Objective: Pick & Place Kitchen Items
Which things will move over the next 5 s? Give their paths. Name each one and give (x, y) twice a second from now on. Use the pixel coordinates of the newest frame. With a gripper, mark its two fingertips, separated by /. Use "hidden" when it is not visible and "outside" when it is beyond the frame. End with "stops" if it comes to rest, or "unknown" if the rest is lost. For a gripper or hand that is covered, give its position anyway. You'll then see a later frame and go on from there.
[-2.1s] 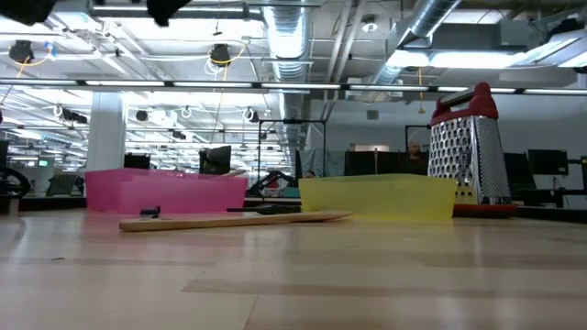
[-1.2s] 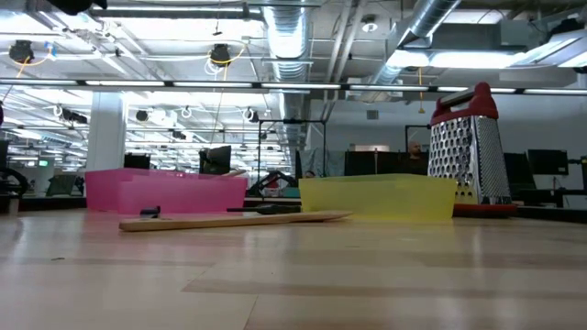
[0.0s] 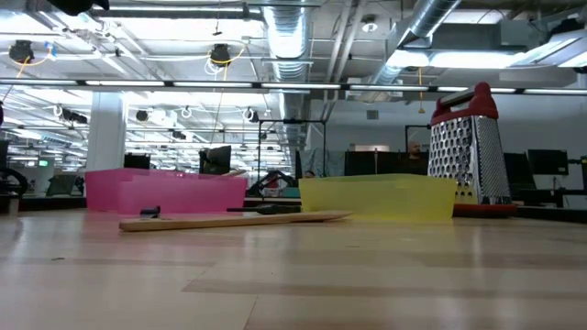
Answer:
wooden spatula with a broad head: hidden hidden hidden hidden hidden hidden (194, 83) (162, 120) (130, 157) (125, 151) (126, 135)
robot's left gripper: outside outside outside outside outside (228, 47)/(230, 44) (193, 116)/(196, 114) (144, 155)/(149, 152) (108, 177)/(112, 175) (130, 145)/(134, 142) (103, 140)/(106, 138)

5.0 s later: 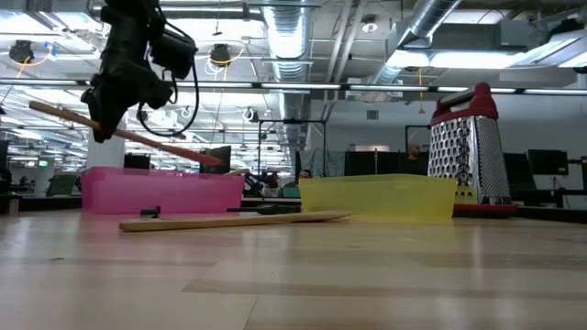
wooden spatula with a broad head: (126, 135) (127, 138) (128, 144) (133, 146) (141, 143) (148, 139) (147, 139) (135, 151) (125, 160) (125, 164) (125, 168)
robot's left gripper: (103, 140)/(106, 138) (101, 144)/(102, 143) (99, 147)/(100, 146) (103, 150)/(105, 149) (116, 145)/(118, 142) (122, 145)/(126, 141) (120, 143)/(123, 140) (103, 161)/(107, 157) (100, 167)/(104, 164) (99, 169)/(103, 168) (102, 172)/(106, 171)

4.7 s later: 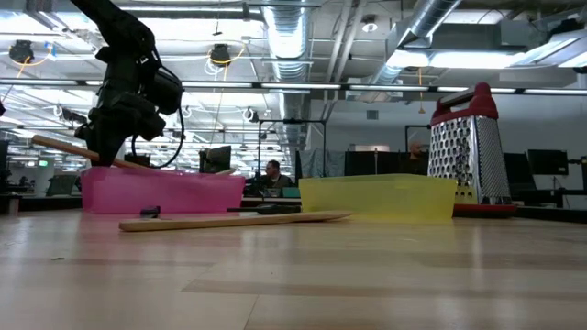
wooden spatula with a broad head: (125, 165) (126, 170) (133, 176) (129, 177) (136, 178) stops
robot's left gripper: (101, 170)/(105, 168) (101, 175)/(104, 174) (112, 180)/(115, 179) (109, 185)/(112, 184) (114, 185)/(118, 185) (124, 187)/(132, 185) (151, 140)/(160, 135) (165, 80)/(151, 59) (140, 161)/(99, 156) (165, 194)/(126, 198) (158, 217)/(118, 221)

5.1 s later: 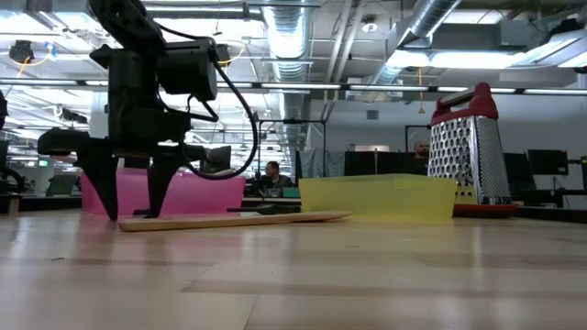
small black-handled knife: (145, 214) (143, 214) (152, 190) hidden hidden hidden hidden hidden hidden hidden hidden
robot's left gripper: (155, 218)/(119, 222) (145, 219)/(137, 220) (152, 207)/(149, 207) (180, 92)/(178, 91) outside outside outside outside outside outside outside

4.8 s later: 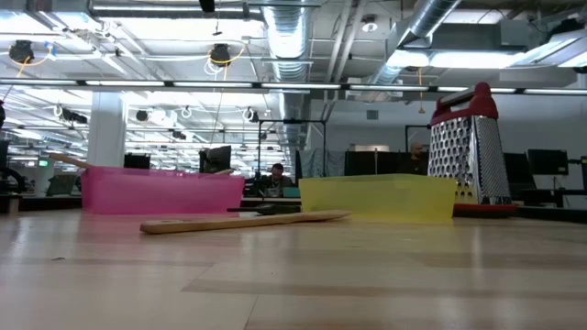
small black-handled knife: hidden hidden hidden hidden hidden hidden (390, 137) (386, 157) (383, 174) (383, 177) (385, 186)
robot's right gripper: outside outside outside outside outside (370, 88)/(374, 86) (385, 146)/(388, 143) (379, 163)/(383, 162) (388, 189)/(393, 187) (384, 188)/(389, 186) (384, 188)/(389, 185)

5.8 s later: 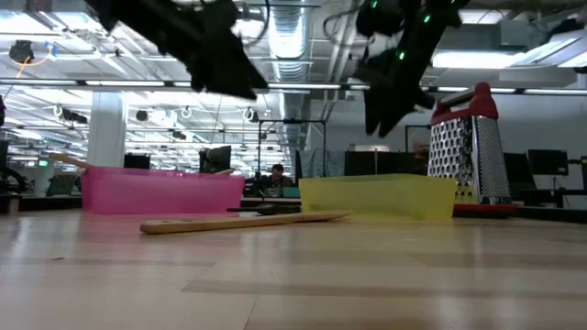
flat wooden spoon: (245, 222) (245, 222) (245, 222) (245, 222) (245, 222) (245, 222) (245, 222) (246, 222) (248, 222) (253, 222) (257, 222)
large black knife: (267, 210) (267, 210) (267, 210) (268, 206) (270, 197) (271, 187) (262, 192) (250, 200) (246, 205) (254, 205) (260, 205)
yellow plastic bin: (378, 197) (378, 197) (378, 197) (380, 197) (385, 198) (391, 198) stops
robot's left gripper: (257, 95)/(266, 86) (251, 167)/(267, 169) (249, 193)/(265, 199) (248, 217)/(264, 222) (252, 218)/(257, 219) (244, 197)/(248, 198) (238, 118)/(241, 116) (222, 86)/(222, 86) (217, 65)/(219, 54) (213, 51)/(214, 34) (212, 49)/(213, 32)
robot's right gripper: (368, 144)/(380, 145) (365, 77)/(375, 84) (363, 70)/(373, 78) (363, 67)/(372, 75) (363, 65)/(370, 72) (362, 65)/(369, 71) (359, 58)/(365, 65) (339, 67)/(345, 74) (254, 139)/(266, 140) (267, 212)/(278, 205) (286, 211)/(289, 210)

